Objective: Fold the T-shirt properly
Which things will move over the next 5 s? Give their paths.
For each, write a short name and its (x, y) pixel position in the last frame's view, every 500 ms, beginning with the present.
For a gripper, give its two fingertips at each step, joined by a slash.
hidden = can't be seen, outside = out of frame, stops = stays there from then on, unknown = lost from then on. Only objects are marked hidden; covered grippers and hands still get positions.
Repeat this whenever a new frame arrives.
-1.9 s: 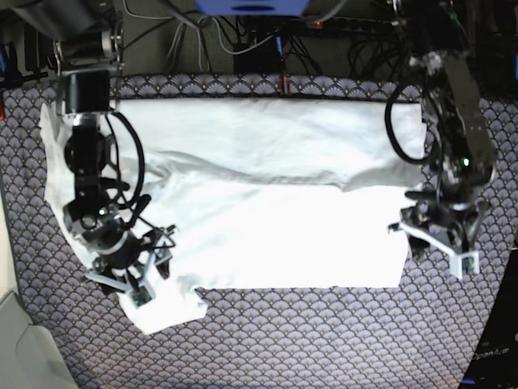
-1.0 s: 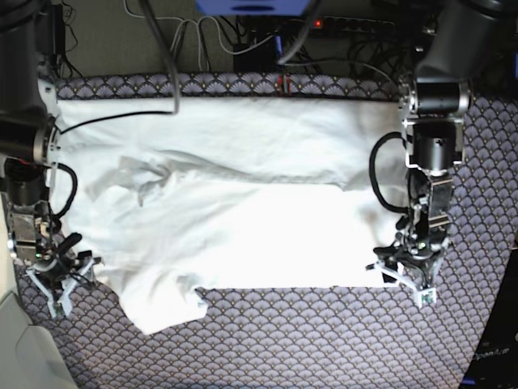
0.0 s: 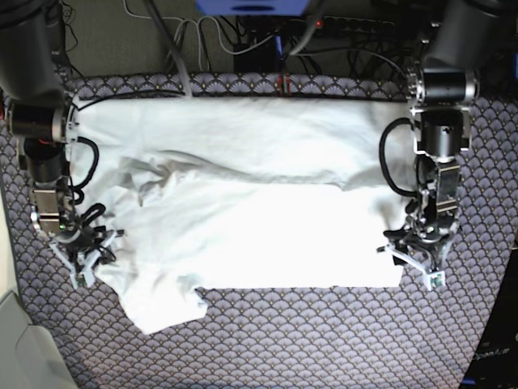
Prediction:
white T-shirt: (230, 199) (230, 199) (230, 199) (230, 199) (230, 199) (230, 199) (229, 194) (227, 186) (226, 173) (225, 161) (224, 153)
robot's left gripper: (418, 257)/(397, 262) (410, 265)/(390, 270) (400, 266)/(379, 270) (396, 256)/(383, 258) (389, 263)/(387, 264) (381, 270)/(379, 270) (408, 261)/(406, 261) (400, 261)/(397, 261) (426, 227)/(424, 228) (422, 186)/(419, 187) (429, 176)/(427, 177)
robot's right gripper: (112, 258)/(104, 259) (109, 258)/(106, 258) (111, 258)/(109, 258) (112, 258)/(109, 258) (112, 260)/(109, 260) (101, 271)/(98, 271) (89, 254)/(86, 255) (80, 243)/(77, 244) (80, 214)/(77, 215) (78, 180)/(75, 181) (86, 154)/(82, 155)

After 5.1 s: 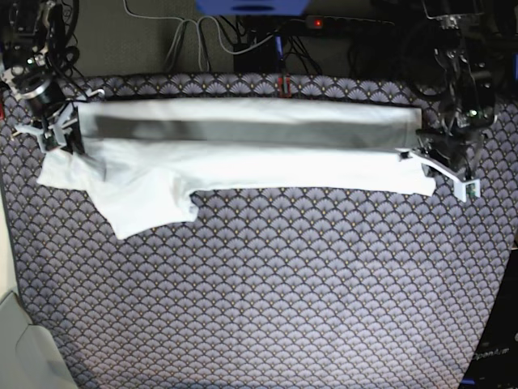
robot's left gripper: (429, 174)/(427, 174) (423, 154)/(421, 154) (417, 155)/(411, 156) (426, 153)/(393, 159) (424, 148)/(392, 153) stops
robot's right gripper: (83, 151)/(80, 152) (86, 128)/(83, 129) (86, 123)/(83, 124) (90, 101)/(66, 113) (60, 151)/(33, 162) (125, 192)/(100, 207) (129, 208)/(107, 220) (131, 204)/(120, 209) (111, 201)/(109, 202) (82, 176)/(79, 177) (77, 162)/(74, 163)

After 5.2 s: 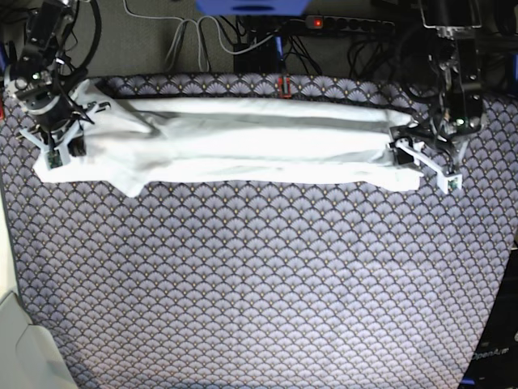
robot's left gripper: (425, 146)/(392, 152) (426, 145)/(393, 151) (425, 145)/(393, 151) (436, 133)/(404, 141) (452, 145)/(420, 155) (441, 146)/(409, 154) (421, 140)/(388, 148) (420, 149)/(388, 157) (412, 150)/(390, 157) (403, 153)/(391, 157) (397, 168)/(385, 170)
robot's right gripper: (84, 152)/(81, 153) (89, 154)/(86, 154) (89, 154)/(87, 154) (93, 153)/(90, 154) (93, 154)/(90, 154) (93, 154)/(91, 155) (97, 154)/(94, 155) (97, 155)/(95, 156) stops

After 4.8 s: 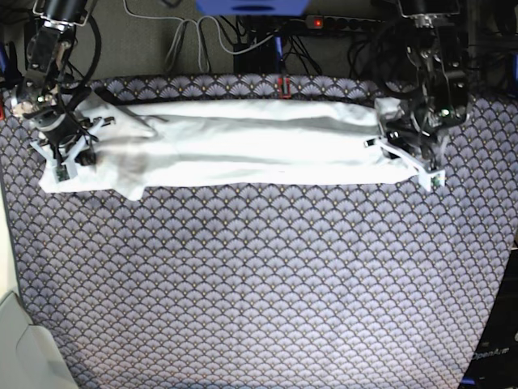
white T-shirt: (223, 144) (214, 145) (194, 146) (183, 146) (207, 148) (222, 148) (206, 147) (175, 148) (168, 148) stops
robot's left gripper: (394, 151)/(382, 153) (368, 163)/(357, 164) (315, 163)/(310, 163) (287, 173)/(282, 173) (351, 170)/(346, 171) (391, 180)/(387, 182) (340, 182)/(336, 184) (228, 182)/(223, 183) (191, 179)/(186, 179) (181, 182)/(176, 182) (192, 175)/(157, 175)

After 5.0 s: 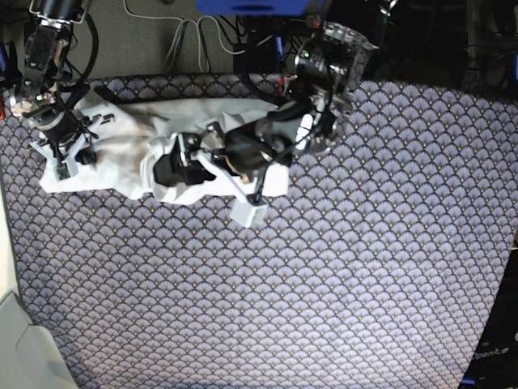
robot's left gripper: (192, 175)/(157, 175) (257, 182)/(249, 184) (272, 170)/(258, 174) (275, 170)/(254, 176) (265, 172)/(257, 175) (256, 174)/(255, 174) stops
robot's right gripper: (97, 156)/(94, 157) (95, 156)/(92, 157) (96, 155)/(75, 164) (143, 189)/(115, 203) (182, 197)/(181, 197) (218, 185)/(217, 185) (178, 169)/(177, 170) (122, 197)/(121, 198) (92, 176)/(69, 184) (68, 157)/(46, 161) (71, 144)/(51, 147)

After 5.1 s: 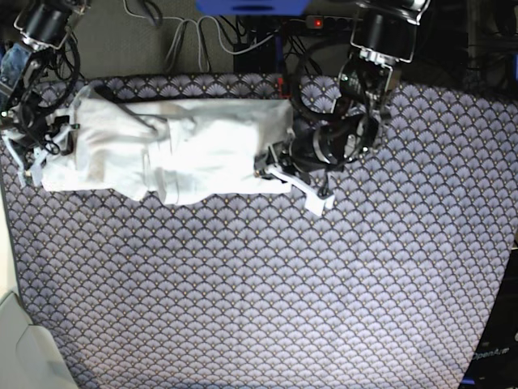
white T-shirt: (167, 148) (168, 148) (168, 148) (171, 154) (188, 156) (205, 158) (222, 160) (224, 159) (231, 159) (239, 160) (241, 160)
robot's left gripper: (259, 173)/(258, 173) (260, 170)/(259, 171) (262, 170)/(261, 170) (262, 170)/(261, 170) (262, 170)/(262, 170) (263, 174)/(262, 174) (303, 169)/(302, 169) (303, 154)/(302, 155) (310, 157)/(309, 157) (350, 144)/(349, 145) (318, 152)/(317, 153)
robot's right gripper: (72, 146)/(52, 148) (71, 149)/(53, 150) (66, 150)/(62, 151) (83, 176)/(79, 178) (151, 172)/(146, 173) (216, 179)/(211, 182) (229, 176)/(225, 179) (232, 172)/(228, 175) (250, 172)/(246, 174) (276, 172)/(272, 174) (286, 167)/(283, 170)

